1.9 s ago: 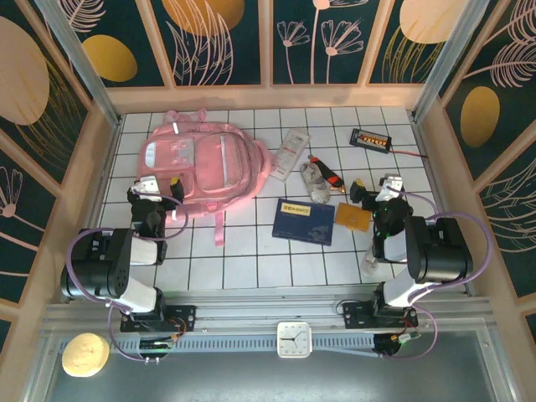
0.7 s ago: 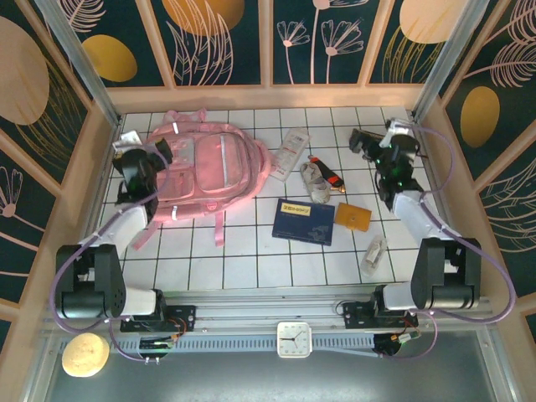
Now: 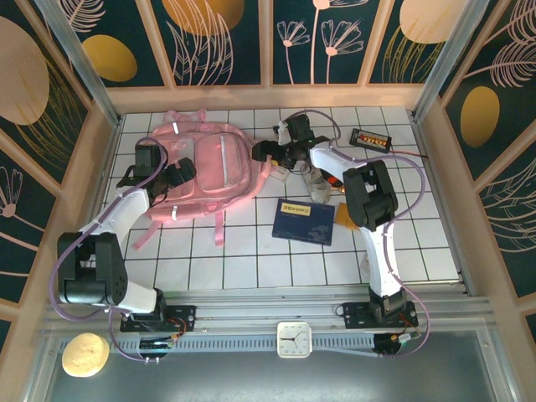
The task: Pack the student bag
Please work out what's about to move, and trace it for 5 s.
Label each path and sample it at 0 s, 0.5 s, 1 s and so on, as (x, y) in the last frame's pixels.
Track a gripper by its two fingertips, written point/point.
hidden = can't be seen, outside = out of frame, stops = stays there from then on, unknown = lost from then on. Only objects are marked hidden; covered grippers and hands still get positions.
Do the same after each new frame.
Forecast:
pink backpack: (203, 170) (203, 174) (203, 178) (204, 183) (207, 186) (209, 189) (209, 189) (209, 187) (205, 181) (206, 191) (206, 196)
robot's left gripper: (163, 181)/(188, 169) (165, 184)/(190, 172) (172, 229)/(192, 209) (161, 204)/(183, 186) (156, 184)/(182, 173) (204, 190)/(227, 197) (215, 203)/(234, 214) (216, 197)/(241, 212) (229, 201)/(236, 206) (221, 192)/(221, 193) (209, 205)/(210, 206)
robot's right gripper: (253, 157)/(271, 163) (259, 156)/(259, 156) (257, 150)/(258, 151) (230, 213)/(233, 213) (237, 222)/(250, 222) (273, 161)/(288, 168) (269, 162)/(284, 169) (269, 163)/(284, 171) (267, 164)/(281, 171) (267, 155)/(280, 154) (270, 177)/(279, 170)

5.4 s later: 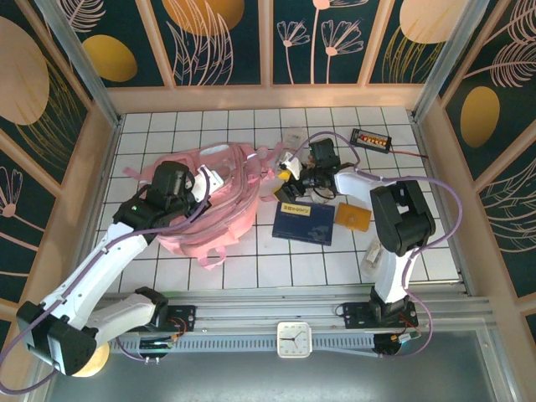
pink backpack: (205, 199) (204, 201) (202, 203) (201, 203) (201, 203) (201, 202) (201, 201) (203, 199) (208, 192) (215, 181) (218, 175)
robot's left gripper: (205, 191)/(205, 191) (203, 193)/(204, 193) (202, 193)/(202, 194) (198, 191)/(199, 192) (198, 191)/(198, 191) (198, 191)/(198, 191) (196, 189)/(197, 190) (198, 186)/(199, 186) (217, 182)/(217, 183) (235, 170)/(235, 170) (246, 163)/(246, 163)
robot's right gripper: (273, 193)/(279, 178) (261, 189)/(266, 173) (255, 193)/(258, 178) (255, 193)/(257, 185) (256, 198)/(257, 190) (256, 197)/(257, 190) (256, 191)/(256, 191) (257, 199)/(257, 198) (255, 216)/(255, 216) (263, 212)/(263, 211) (251, 213)/(252, 213)

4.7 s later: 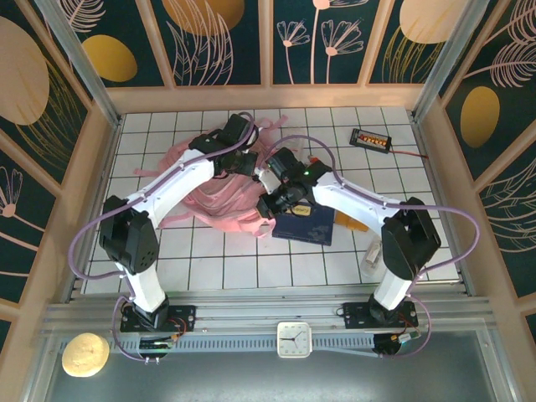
pink backpack: (218, 177) (219, 174) (223, 172) (224, 171) (225, 169) (230, 162) (234, 161) (240, 168) (241, 169) (239, 167) (237, 164)
robot's left gripper: (244, 163)/(244, 163) (249, 163)/(249, 163) (231, 169)/(251, 176) (228, 185)/(245, 196) (238, 190)/(239, 191) (239, 168)/(240, 168) (237, 167)/(237, 167) (241, 169)/(242, 170) (242, 173)/(242, 173) (221, 171)/(244, 178) (231, 199)/(247, 199)
robot's right gripper: (260, 214)/(261, 213) (250, 210)/(250, 210) (267, 211)/(267, 211) (267, 207)/(267, 207) (267, 207)/(268, 207) (255, 199)/(256, 199) (236, 204)/(243, 204) (267, 177)/(282, 181) (272, 173)/(285, 178) (259, 156)/(259, 156) (246, 136)/(246, 136)

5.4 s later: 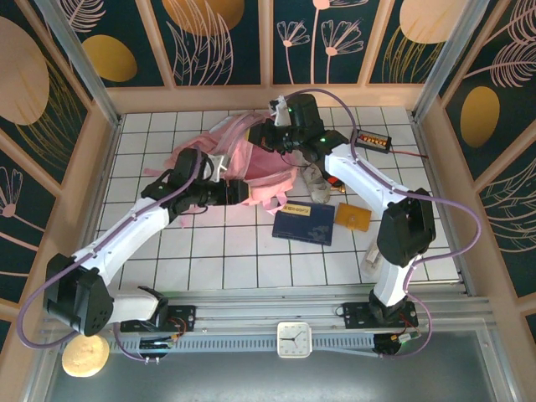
pink backpack: (235, 162) (237, 162) (237, 162) (233, 164) (236, 165) (239, 169) (232, 176) (224, 178) stops
robot's left gripper: (233, 193)/(248, 191) (240, 190)/(247, 190) (244, 189)/(250, 189) (243, 191)/(243, 191) (207, 198)/(208, 198) (177, 203)/(188, 203) (200, 157)/(220, 163) (205, 165)/(225, 171) (261, 175)/(272, 177) (273, 212)/(280, 212) (273, 215)/(279, 215)
robot's right gripper: (246, 138)/(246, 138) (245, 138)/(246, 139) (243, 140)/(244, 140) (240, 141)/(241, 141) (265, 140)/(266, 140) (266, 143)/(266, 143) (239, 131)/(240, 131) (251, 161)/(267, 166) (318, 207)/(340, 220) (322, 220)/(339, 232) (320, 221)/(330, 227)

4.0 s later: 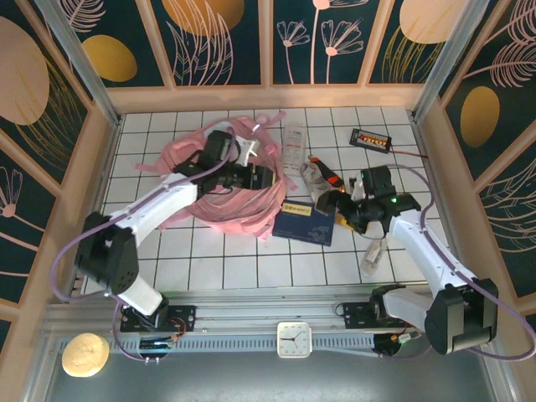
dark blue book: (303, 222) (303, 221) (303, 221) (303, 216) (305, 196) (304, 190) (305, 186) (308, 195) (312, 172) (297, 168) (285, 175)
robot's left gripper: (262, 176)/(273, 178) (273, 212)/(280, 212) (273, 215)/(280, 215) (271, 213)/(284, 214) (260, 212)/(282, 207) (275, 197)/(284, 176) (290, 207)/(296, 184) (293, 205)/(296, 194) (297, 191)/(298, 189) (269, 152)/(270, 152) (271, 165)/(271, 164)
robot's right gripper: (318, 208)/(340, 221) (321, 220)/(339, 232) (320, 221)/(330, 227) (324, 219)/(324, 219) (324, 198)/(324, 199) (322, 190)/(322, 190) (321, 186)/(321, 187) (320, 193)/(321, 193) (334, 187)/(350, 200) (329, 148)/(345, 160) (290, 162)/(300, 168)

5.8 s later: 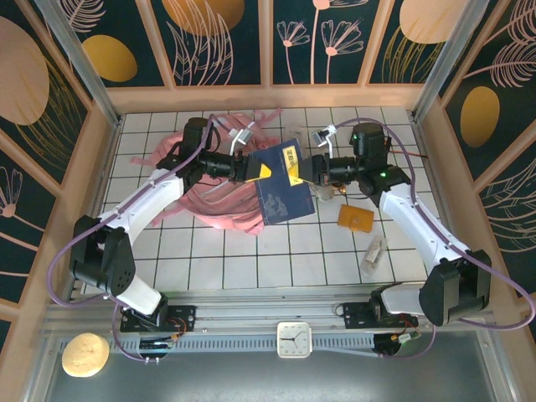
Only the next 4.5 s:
pink backpack: (218, 172) (218, 172) (218, 172) (216, 170) (213, 168) (230, 179) (236, 183) (236, 181) (241, 179) (243, 178)
dark blue book: (283, 182) (310, 174) (326, 172) (324, 173) (322, 172) (301, 179) (257, 179) hidden hidden hidden
robot's left gripper: (269, 174)/(269, 173) (250, 170)/(267, 169) (244, 190)/(260, 198) (236, 191)/(248, 199) (238, 193)/(239, 193) (244, 161)/(245, 161) (250, 161)/(250, 161) (251, 160)/(252, 160) (261, 159)/(261, 159) (258, 156)/(258, 156)
robot's right gripper: (289, 173)/(290, 174) (324, 162)/(325, 163) (337, 165)/(339, 166) (335, 165)/(336, 167) (334, 165)/(335, 166) (312, 172)/(313, 173) (269, 189)/(270, 190) (236, 155)/(243, 169) (271, 172)/(284, 190) (272, 175)/(283, 190)

